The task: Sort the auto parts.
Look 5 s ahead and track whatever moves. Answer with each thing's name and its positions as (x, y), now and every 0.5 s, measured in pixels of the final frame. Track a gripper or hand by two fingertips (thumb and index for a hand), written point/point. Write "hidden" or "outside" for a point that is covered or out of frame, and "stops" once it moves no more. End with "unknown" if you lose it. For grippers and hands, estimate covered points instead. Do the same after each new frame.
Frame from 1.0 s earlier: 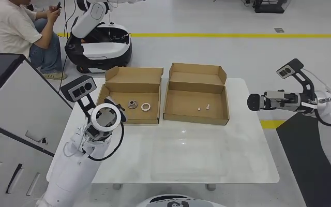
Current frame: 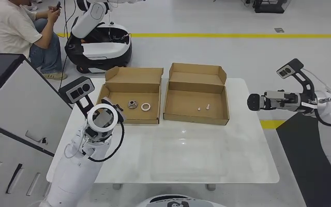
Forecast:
white ring: (102, 118) (102, 118) (127, 106) (146, 83) (144, 92) (144, 97) (143, 97) (138, 99) (126, 106) (121, 106) (118, 107)
hand on the right: (55, 10)/(60, 9) (57, 11)/(62, 11) (61, 29)/(63, 33) (67, 43)/(67, 48) stops
robot's left gripper: (114, 108)/(113, 109) (114, 108)/(113, 109) (135, 99)/(135, 99) (151, 80)/(150, 80) (145, 92)/(145, 92) (145, 97)/(145, 98) (144, 95)/(144, 96) (137, 99)/(137, 100) (122, 105)/(123, 105) (117, 105)/(117, 105) (114, 106)/(114, 106)

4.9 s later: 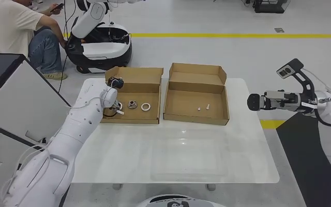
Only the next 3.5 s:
hand on the right: (67, 44)/(67, 49) (67, 44)/(67, 50) (68, 46)/(68, 51) (67, 46)/(67, 51) (66, 46)/(66, 51) (66, 46)/(67, 51) (63, 33)/(65, 37) (62, 25)/(64, 28)
robot's left gripper: (114, 106)/(114, 106) (108, 105)/(118, 109) (101, 99)/(124, 107) (102, 92)/(127, 101) (104, 93)/(124, 103) (91, 89)/(106, 101) (85, 88)/(96, 101) (85, 88)/(96, 101)

